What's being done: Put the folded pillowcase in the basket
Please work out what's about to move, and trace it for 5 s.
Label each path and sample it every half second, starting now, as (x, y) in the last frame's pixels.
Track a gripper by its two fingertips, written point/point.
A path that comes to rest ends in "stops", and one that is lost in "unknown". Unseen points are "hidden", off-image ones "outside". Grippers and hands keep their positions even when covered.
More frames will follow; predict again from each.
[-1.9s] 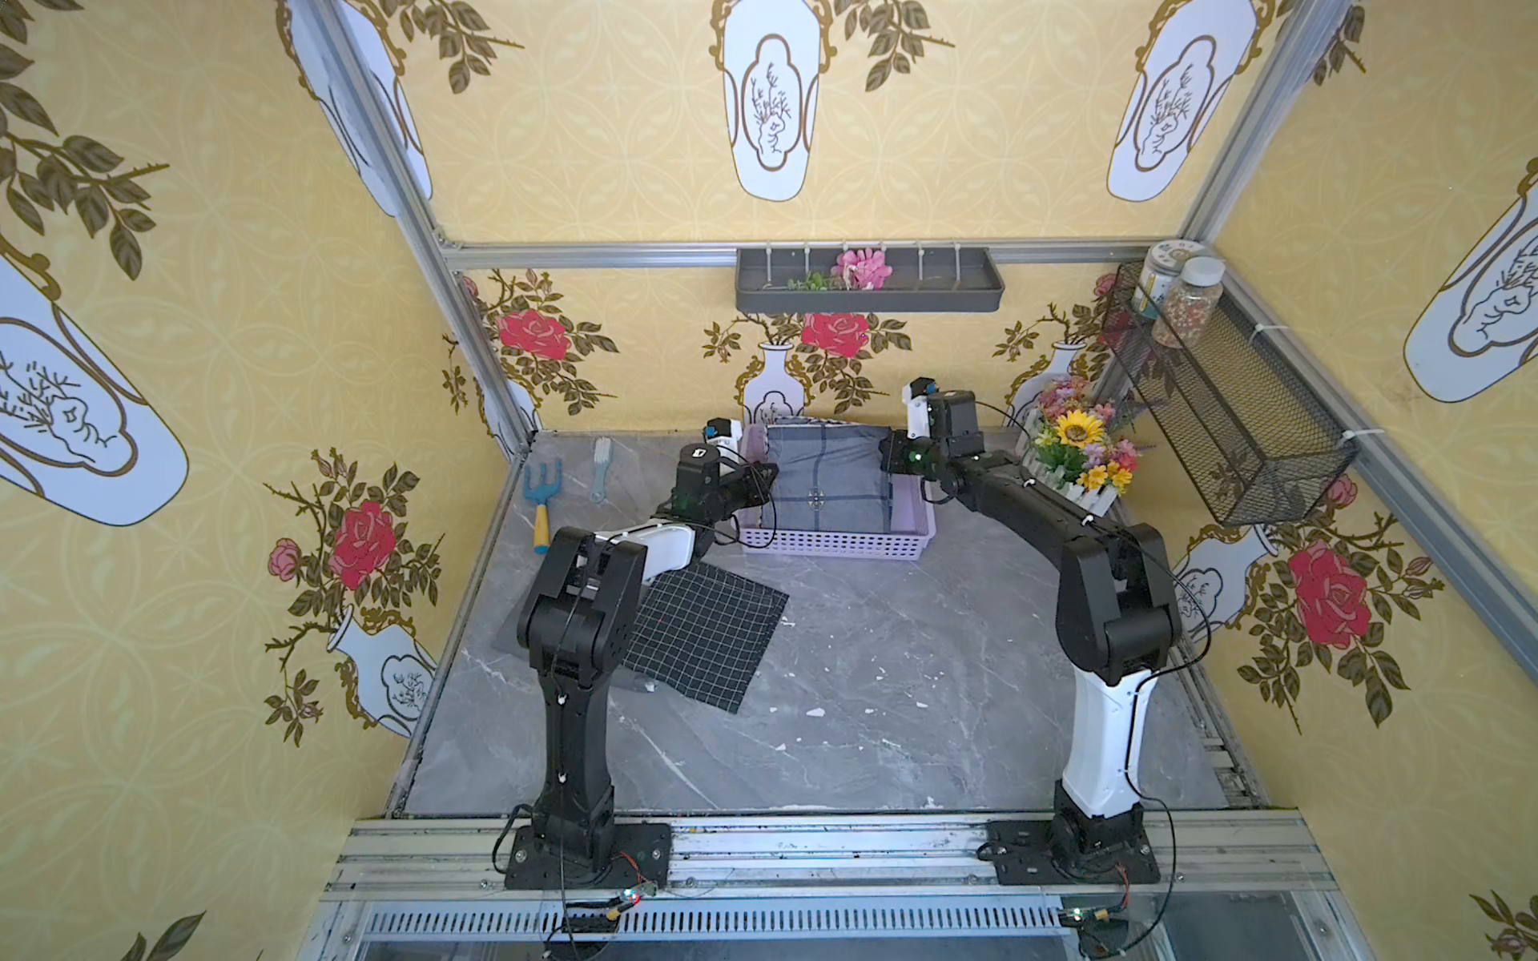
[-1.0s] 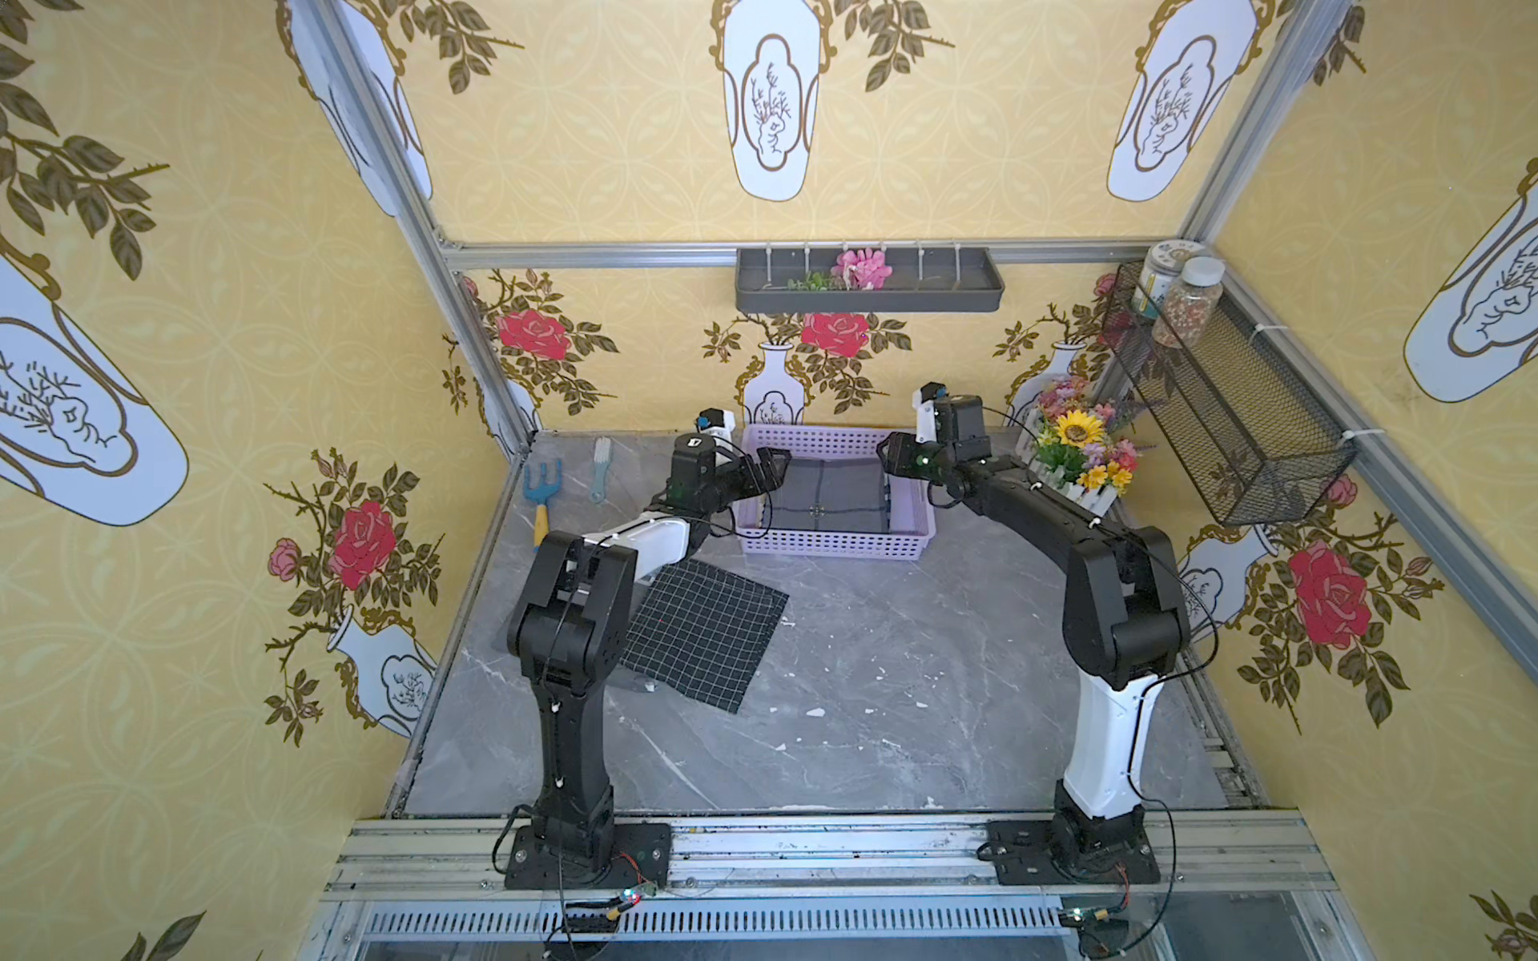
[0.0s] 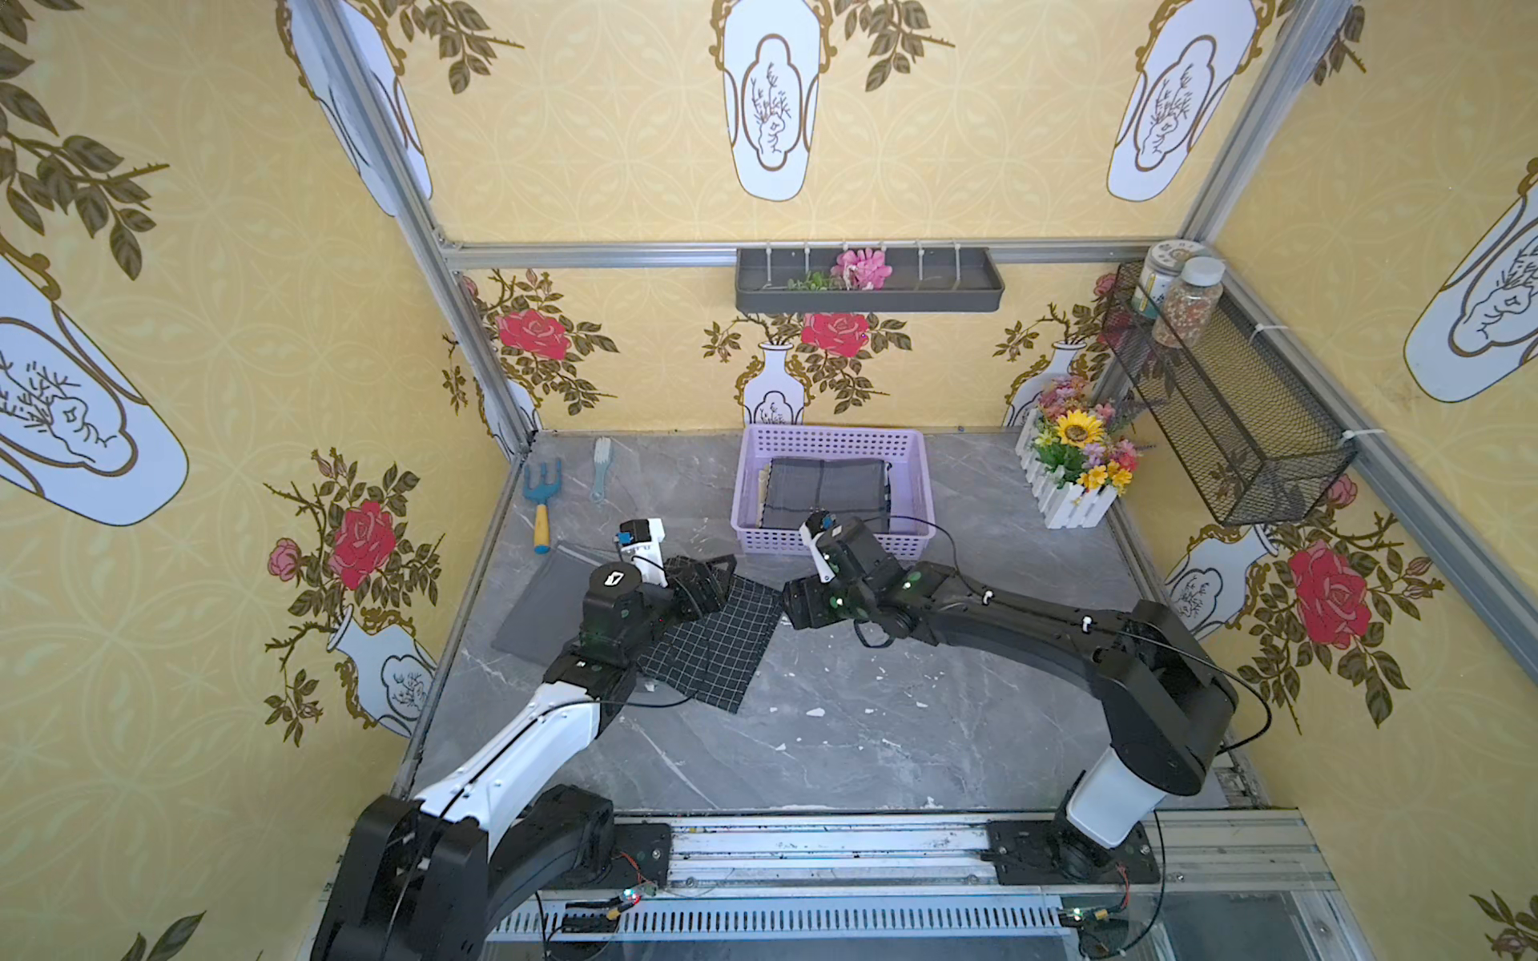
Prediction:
black checked pillowcase: (702, 632) (702, 632) (702, 631) (707, 627) (740, 641) (798, 667) (817, 675) stops
robot's left gripper: (689, 569)/(733, 559) (657, 601)/(703, 590) (629, 619)/(676, 597) (624, 625)/(671, 600) (649, 628)/(697, 608) (673, 631)/(720, 615) (700, 640)/(747, 628) (708, 653)/(755, 641) stops
robot's right gripper: (781, 600)/(824, 588) (722, 644)/(768, 621) (735, 659)/(780, 635) (751, 660)/(796, 640) (798, 666)/(845, 650) (854, 683)/(904, 668) (889, 680)/(940, 673) (880, 642)/(911, 643) (866, 644)/(895, 645) (858, 639)/(872, 639) (872, 644)/(874, 644)

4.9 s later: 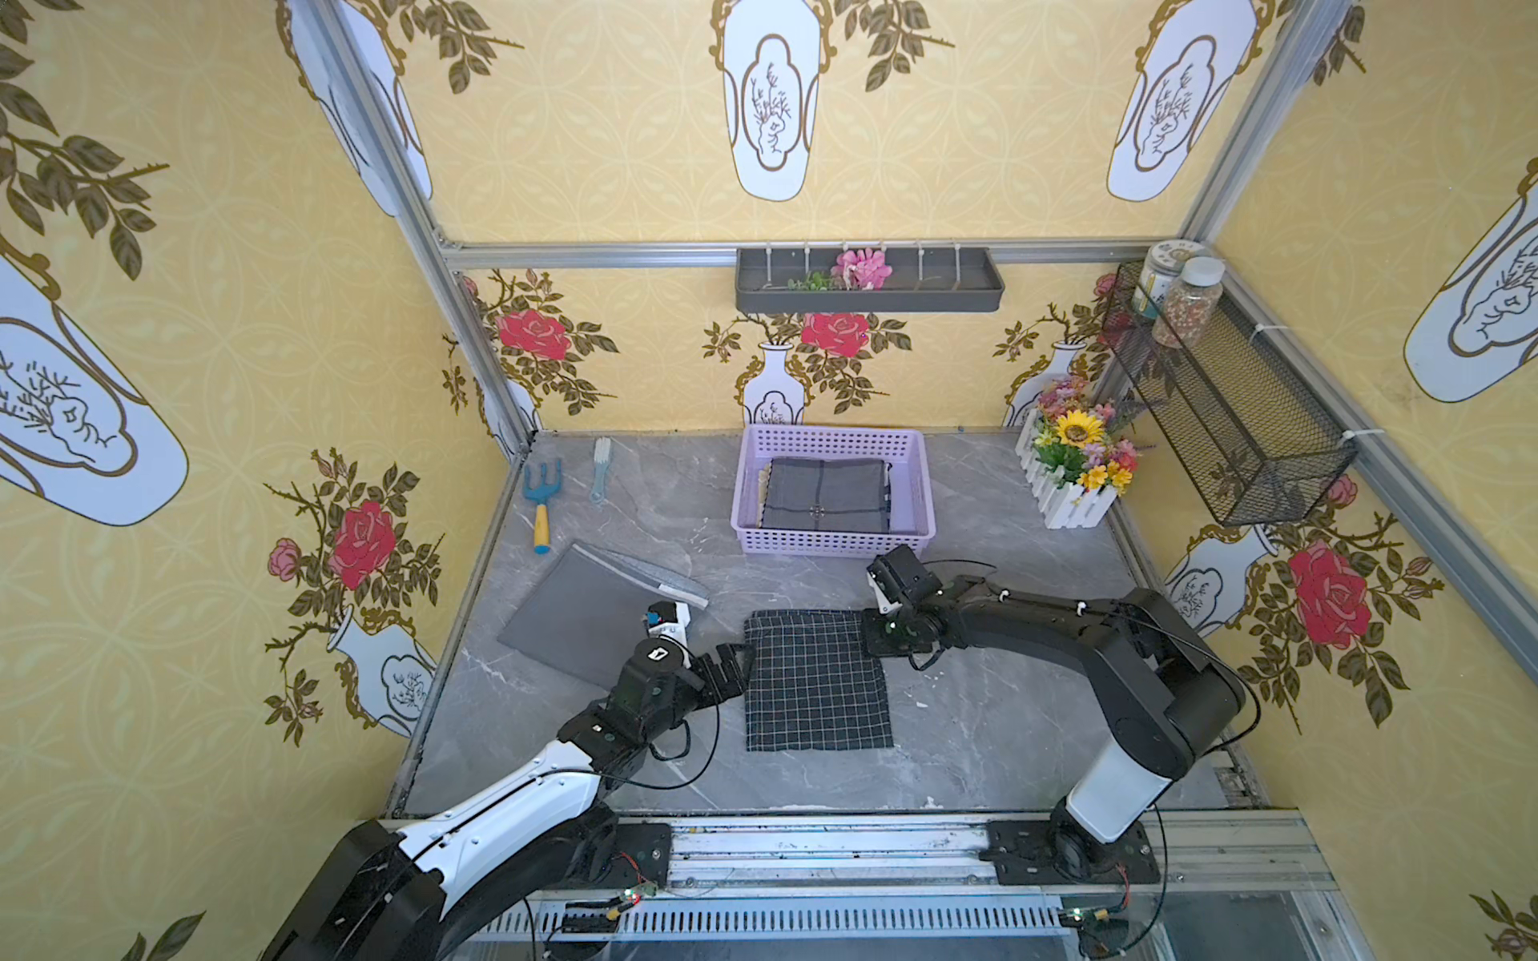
black checked pillowcase: (815, 678) (829, 682) (831, 682) (834, 685) (832, 681) (835, 650) (827, 608) (829, 560) (829, 507) (827, 478) (827, 480)
robot's left gripper: (708, 664)/(754, 650) (739, 672)/(777, 664) (762, 679)/(787, 674) (772, 682)/(776, 681) (772, 675)/(774, 674) (777, 641)/(779, 641) (767, 596)/(769, 596) (767, 546)/(769, 546) (772, 488)/(775, 487) (767, 459)/(769, 459) (771, 470)/(773, 470)
robot's right gripper: (868, 643)/(871, 643) (887, 652)/(889, 652) (890, 652)/(892, 652) (892, 652)/(894, 652) (893, 649)/(895, 649) (895, 618)/(897, 618) (890, 571)/(892, 571) (895, 524)/(897, 524) (891, 473)/(893, 473) (881, 439)/(883, 440) (882, 442)/(884, 442)

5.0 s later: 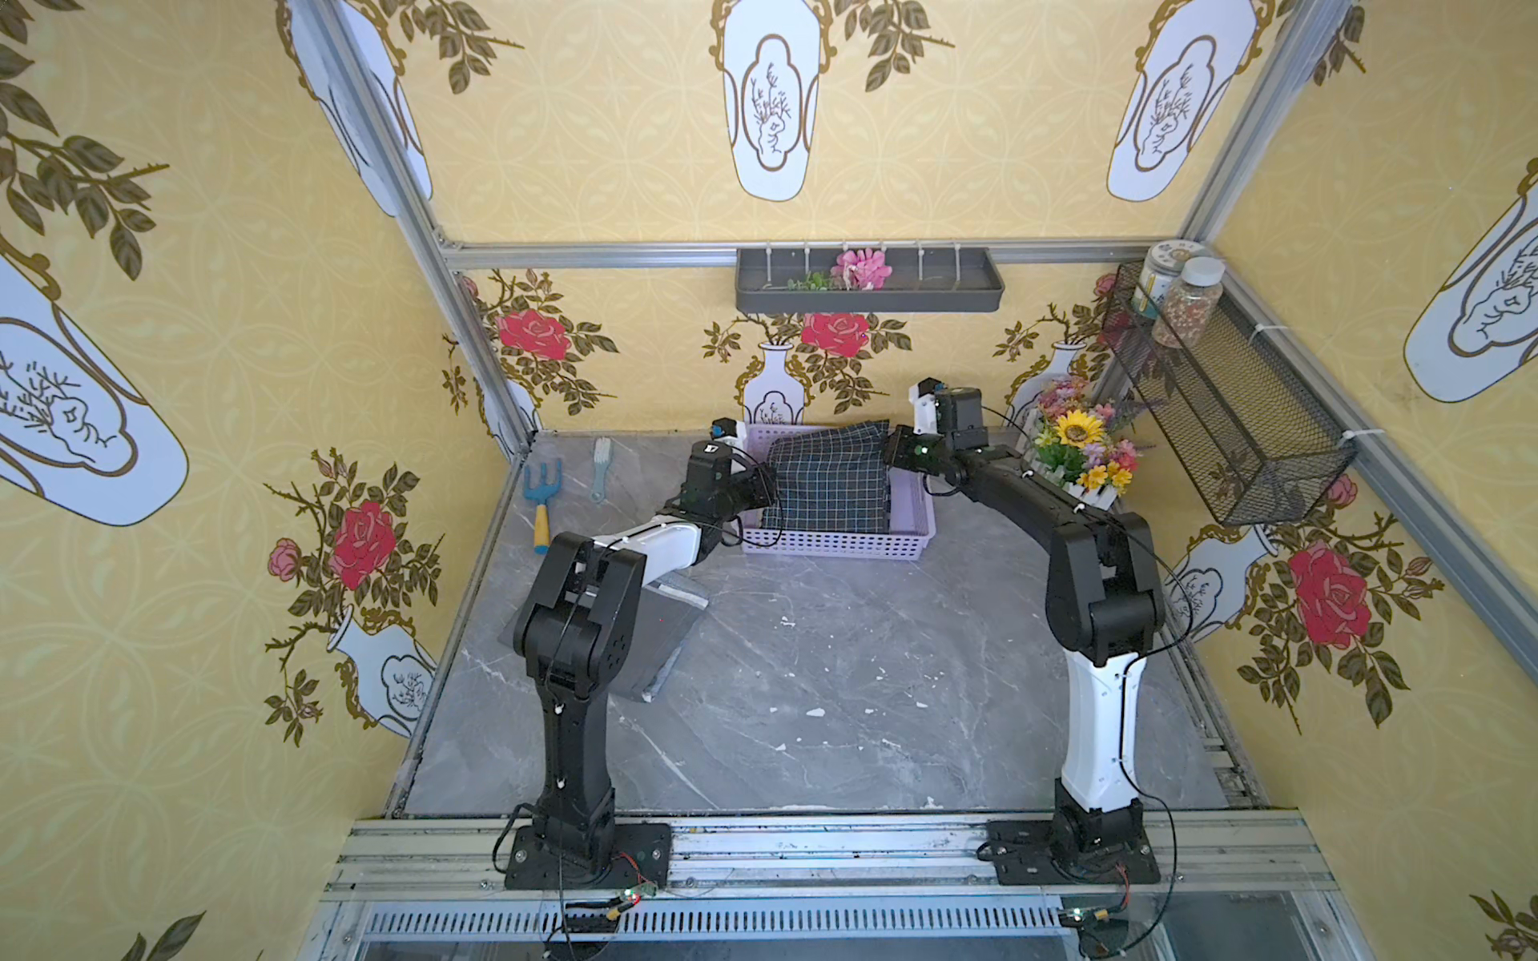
plain grey pillowcase: (603, 620) (603, 620) (603, 620) (603, 620) (604, 620) (607, 620) (640, 623) (717, 633) (772, 641) stops
robot's left gripper: (772, 470)/(774, 470) (767, 472)/(787, 468) (742, 472)/(787, 462) (700, 546)/(747, 531) (657, 617)/(705, 591) (654, 646)/(702, 616) (703, 639)/(753, 617) (784, 648)/(836, 636) (848, 655)/(901, 648) (823, 624)/(876, 617) (748, 627)/(801, 621)
robot's right gripper: (882, 442)/(884, 443) (882, 449)/(896, 453) (884, 455)/(918, 466) (889, 500)/(932, 512) (898, 549)/(945, 555) (914, 569)/(964, 575) (919, 577)/(970, 584) (946, 573)/(998, 585) (960, 591)/(1014, 605) (933, 617)/(984, 626) (862, 634)/(906, 634)

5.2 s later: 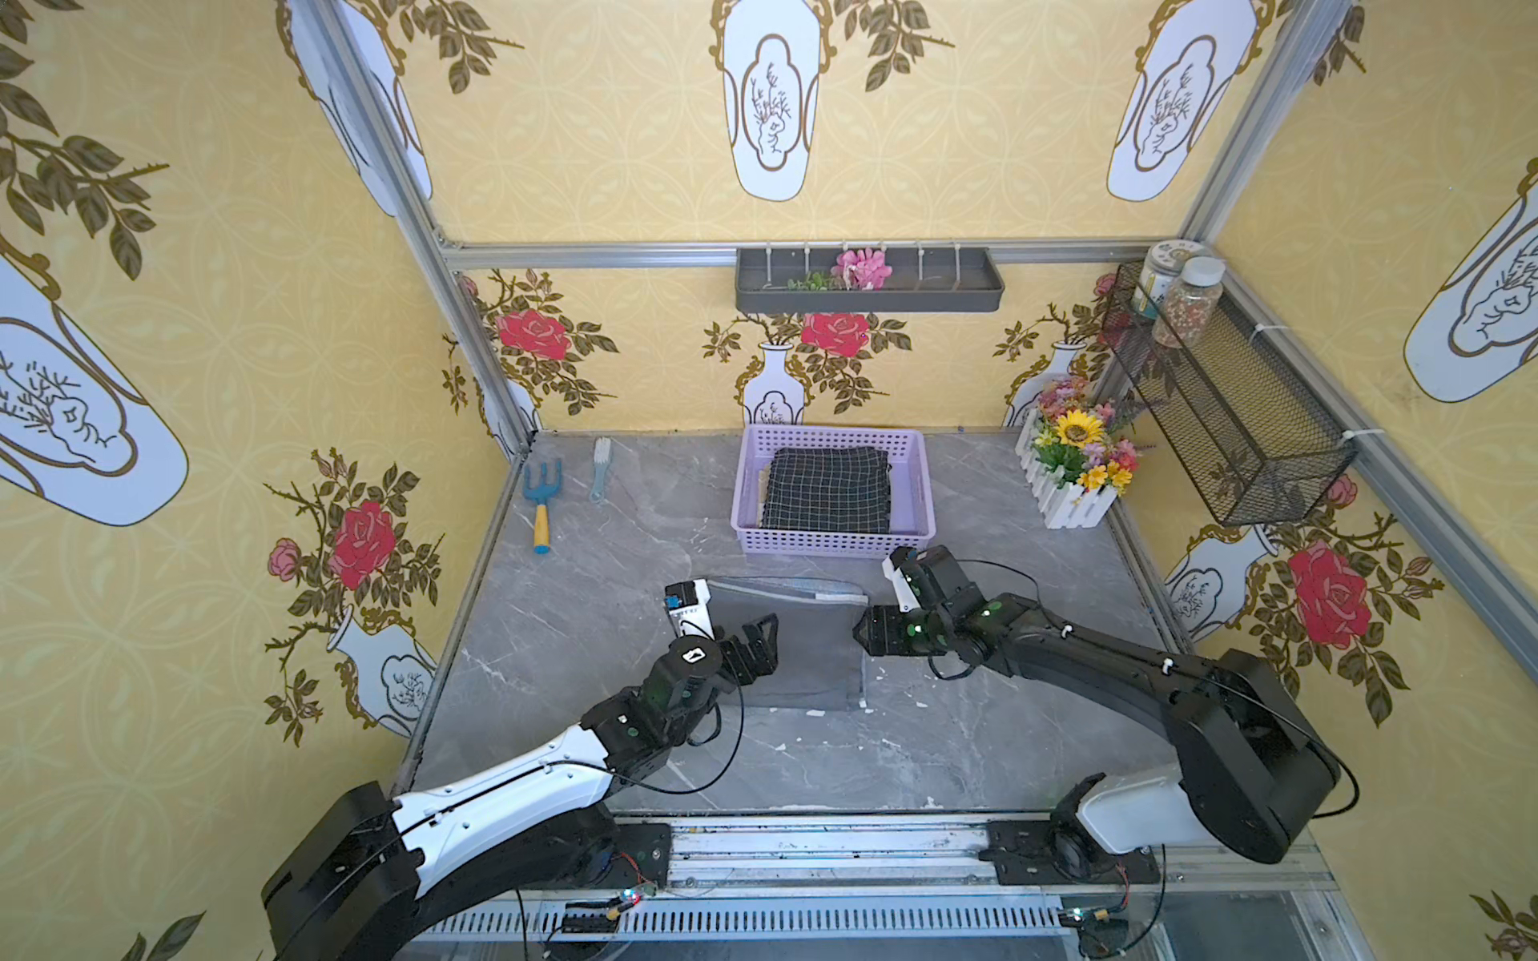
plain grey pillowcase: (779, 641) (779, 641) (779, 641) (780, 641) (786, 641) (793, 641) (793, 641) (795, 641) (795, 638) (797, 626) (809, 596)
robot's left gripper: (723, 628)/(775, 618) (685, 639)/(733, 620) (678, 646)/(724, 625) (676, 648)/(722, 627) (677, 651)/(722, 629) (693, 644)/(727, 624) (705, 641)/(731, 627) (717, 639)/(722, 636) (715, 639)/(717, 638) (713, 621)/(716, 620) (722, 589)/(724, 588)
robot's right gripper: (854, 634)/(891, 634) (844, 630)/(877, 631) (841, 628)/(870, 629) (844, 623)/(856, 624) (855, 624)/(859, 624) (860, 622)/(864, 622) (861, 622)/(865, 622) (862, 623)/(866, 623) (863, 620)/(867, 620) (870, 602)/(874, 603) (886, 573)/(890, 573)

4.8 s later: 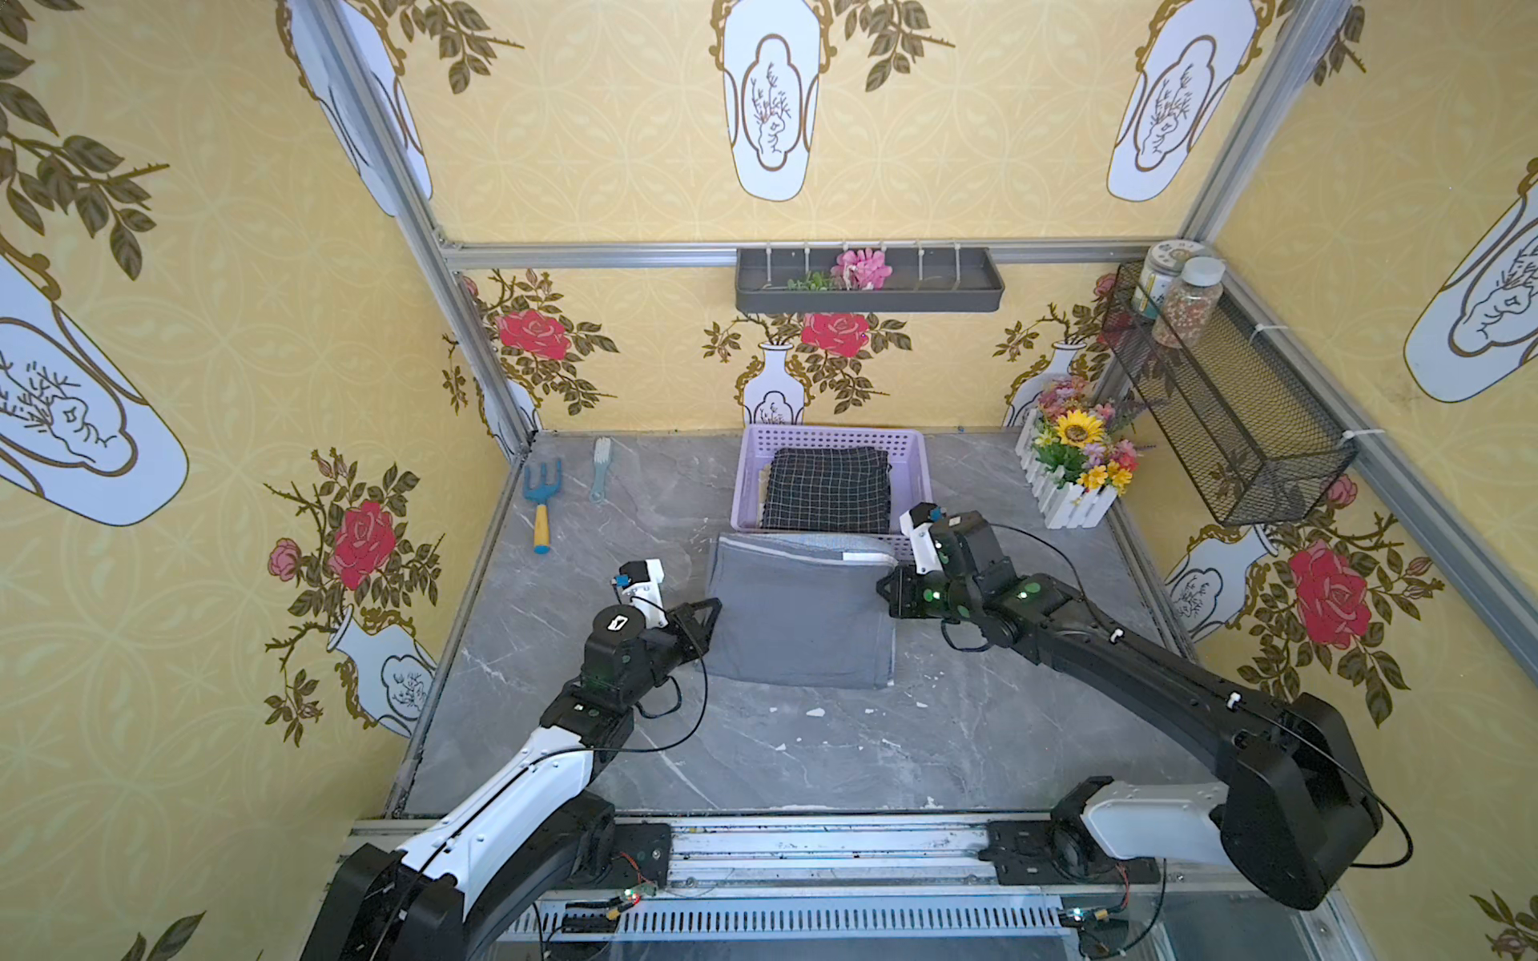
plain grey pillowcase: (800, 613) (822, 572) (837, 524) (840, 490) (836, 472) (834, 478) stops
robot's left gripper: (715, 603)/(718, 602) (735, 565)/(737, 564) (757, 514)/(759, 513) (762, 477)/(764, 476) (760, 461)/(762, 460) (762, 470)/(764, 469) (744, 460)/(777, 442) (714, 469)/(753, 456) (665, 523)/(718, 525) (609, 566)/(672, 564) (563, 589)/(628, 578)
robot's right gripper: (879, 586)/(883, 586) (904, 548)/(908, 548) (919, 498)/(923, 499) (916, 461)/(919, 462) (904, 440)/(907, 441) (903, 453)/(906, 454) (898, 437)/(929, 448) (915, 446)/(957, 459) (946, 520)/(994, 521) (978, 544)/(1037, 547) (978, 560)/(1037, 558)

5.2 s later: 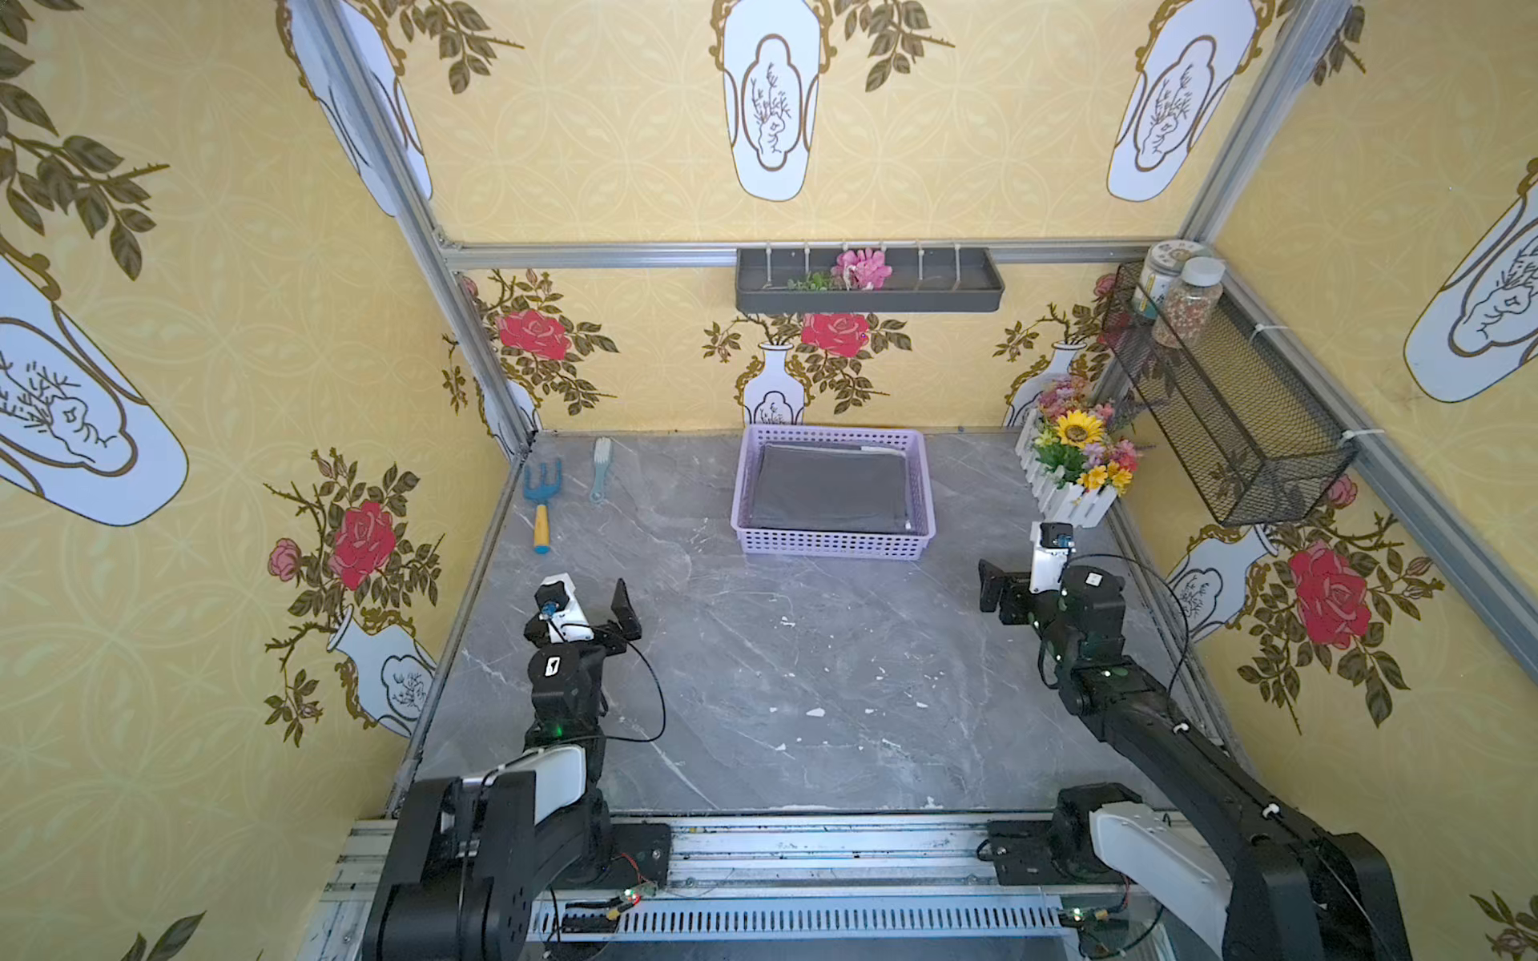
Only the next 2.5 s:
robot's right gripper: (982, 563)/(1042, 562) (990, 570)/(1050, 571) (979, 599)/(1035, 600) (983, 584)/(1040, 586) stops

